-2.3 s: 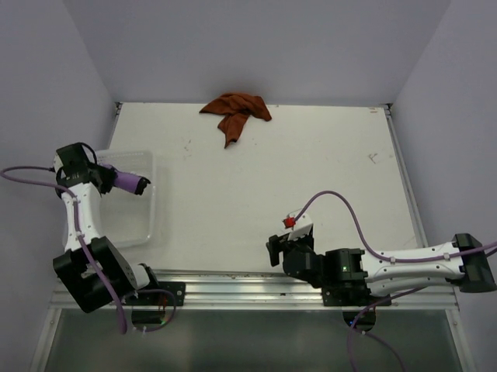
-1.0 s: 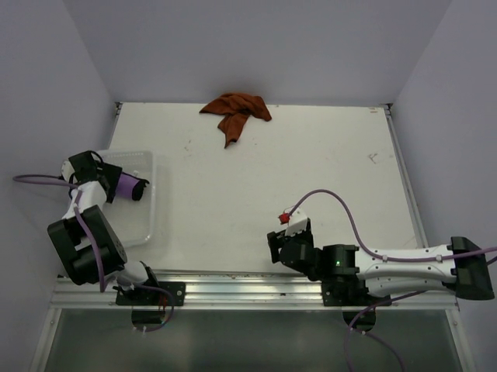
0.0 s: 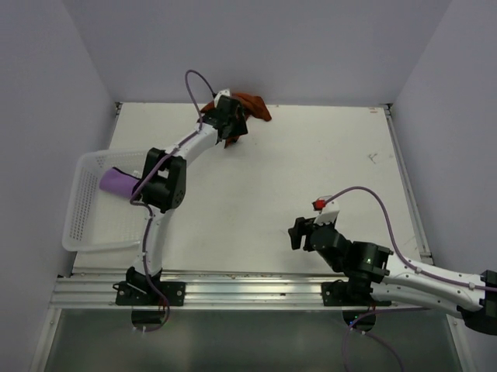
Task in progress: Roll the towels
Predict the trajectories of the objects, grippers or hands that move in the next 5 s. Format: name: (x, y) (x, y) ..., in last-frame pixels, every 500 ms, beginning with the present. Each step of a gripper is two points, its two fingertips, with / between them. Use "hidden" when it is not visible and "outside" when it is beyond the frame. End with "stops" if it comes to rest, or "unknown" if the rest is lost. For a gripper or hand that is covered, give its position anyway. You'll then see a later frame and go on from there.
rust-brown towel: (236, 113) (236, 113) (236, 116) (234, 167) (238, 229) (239, 233) (238, 233) (238, 233) (256, 222) (257, 222) (260, 221)
robot's left gripper: (224, 134)/(243, 130) (226, 130)/(232, 129) (227, 141)/(227, 141) (226, 161)/(226, 161) (252, 204)/(268, 212) (215, 207)/(239, 210) (187, 217)/(210, 212) (191, 218)/(213, 214) (218, 220)/(236, 223) (235, 243)/(250, 250) (225, 249)/(238, 255)
robot's right gripper: (289, 230)/(309, 226) (296, 229)/(316, 225) (295, 226)/(314, 224) (294, 222)/(313, 220) (296, 216)/(316, 216) (268, 230)/(282, 224) (242, 237)/(256, 226) (258, 220)/(258, 220) (321, 210)/(321, 210) (325, 215)/(325, 215) (335, 214)/(335, 214)

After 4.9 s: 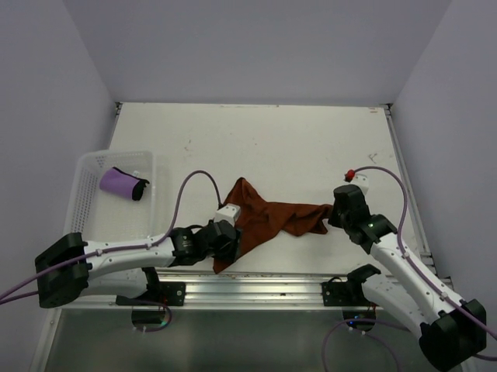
rust-brown towel: (259, 222) (261, 221) (262, 219) (265, 215) (259, 212) (243, 216) (242, 216) (242, 216) (243, 216) (245, 216) (248, 215)
robot's left gripper: (224, 246)/(239, 251) (218, 260)/(228, 265) (224, 258)/(224, 258) (209, 232)/(209, 232) (178, 219)/(178, 219) (162, 208)/(162, 208) (167, 206)/(167, 206) (167, 205)/(167, 205) (169, 206)/(169, 206) (170, 205)/(170, 205) (175, 202)/(175, 202)
robot's right gripper: (334, 214)/(334, 214) (337, 211)/(337, 211) (337, 205)/(337, 205) (332, 196)/(346, 200) (334, 201)/(349, 207) (336, 214)/(351, 223) (329, 225)/(336, 229) (324, 232)/(333, 238) (324, 230)/(334, 235) (329, 228)/(331, 229) (334, 214)/(334, 214)

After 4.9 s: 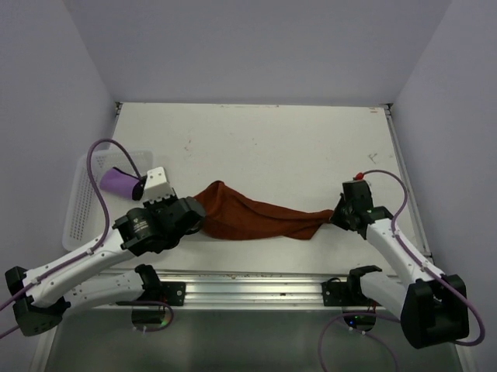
rust-brown towel: (247, 216) (258, 185) (270, 152) (275, 173) (273, 193) (273, 197) (273, 197) (274, 194) (273, 191) stops
robot's left gripper: (173, 204)/(173, 204) (166, 155)/(166, 155) (164, 120)/(164, 120) (175, 166)/(175, 166) (178, 186)/(178, 186) (179, 211)/(179, 211) (178, 194)/(178, 194) (183, 173)/(183, 173) (186, 169)/(186, 169) (186, 164)/(189, 164) (182, 161)/(192, 159)
robot's right gripper: (332, 220)/(332, 220) (355, 172)/(355, 172) (382, 136)/(382, 136) (379, 163)/(379, 163) (370, 203)/(370, 203) (365, 218)/(365, 218) (374, 208)/(374, 208) (373, 195)/(373, 195) (372, 190)/(373, 190) (371, 181)/(376, 186) (367, 184)/(373, 190)

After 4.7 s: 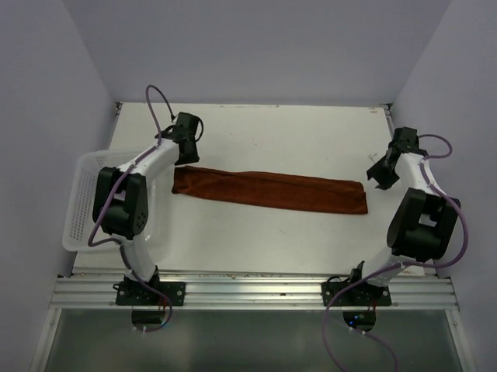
rust-brown towel: (270, 191) (270, 191) (270, 191) (270, 191) (271, 189) (273, 188) (273, 188) (273, 188) (273, 188) (275, 188) (294, 192)
robot's left gripper: (183, 162)/(191, 161) (183, 174)/(193, 172) (189, 194)/(197, 193) (189, 196)/(197, 194) (189, 196)/(197, 194) (189, 196)/(197, 194) (189, 195)/(197, 193) (185, 194)/(194, 193) (185, 193)/(194, 192) (184, 192)/(193, 191) (181, 190)/(194, 188)
robot's right gripper: (371, 180)/(377, 186) (360, 190)/(365, 195) (356, 194)/(363, 201) (362, 193)/(364, 194) (364, 186)/(364, 186) (364, 176)/(364, 177) (368, 172)/(375, 180) (364, 193)/(373, 203) (362, 200)/(370, 209) (368, 205)/(368, 205) (398, 205)/(398, 205)

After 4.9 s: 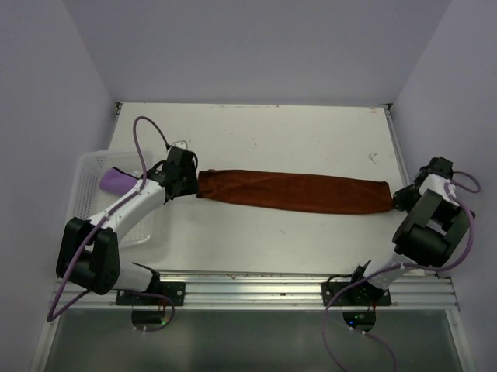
rust-brown towel: (294, 192) (290, 192) (283, 190) (269, 186) (263, 185) (257, 184) (253, 185) (250, 186) stops
robot's right gripper: (394, 207)/(394, 207) (384, 189)/(384, 189) (340, 165)/(340, 165) (285, 145)/(285, 145) (247, 134)/(247, 134) (230, 144)/(230, 144) (218, 153)/(218, 153) (208, 169)/(208, 169) (202, 177)/(211, 178) (265, 162)/(274, 165) (296, 201)/(305, 206)

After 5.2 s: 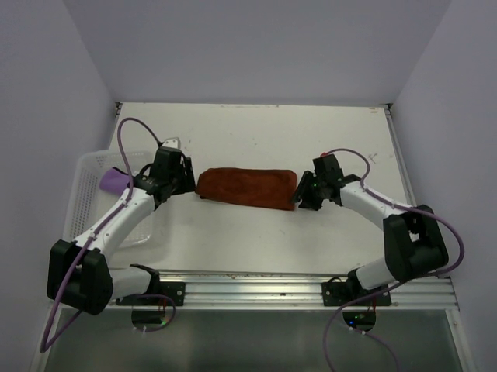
rust-brown towel: (248, 188) (255, 193) (263, 198) (268, 202) (266, 202) (264, 201) (263, 201) (258, 201) (255, 202) (256, 202) (259, 202)
robot's left gripper: (174, 187)/(192, 184) (175, 182)/(193, 179) (209, 182)/(226, 182) (257, 198)/(273, 201) (282, 214)/(282, 214) (292, 221)/(292, 221) (293, 224)/(293, 224) (291, 232)/(291, 232) (276, 232)/(276, 232) (274, 218)/(274, 218) (269, 201)/(269, 201)
robot's right gripper: (291, 201)/(299, 205) (292, 207)/(293, 208) (302, 222)/(302, 222) (307, 226)/(307, 226) (302, 221)/(302, 221) (302, 220)/(302, 220) (297, 217)/(297, 217) (287, 220)/(287, 220) (283, 223)/(283, 223) (280, 222)/(283, 223) (275, 219)/(286, 222)

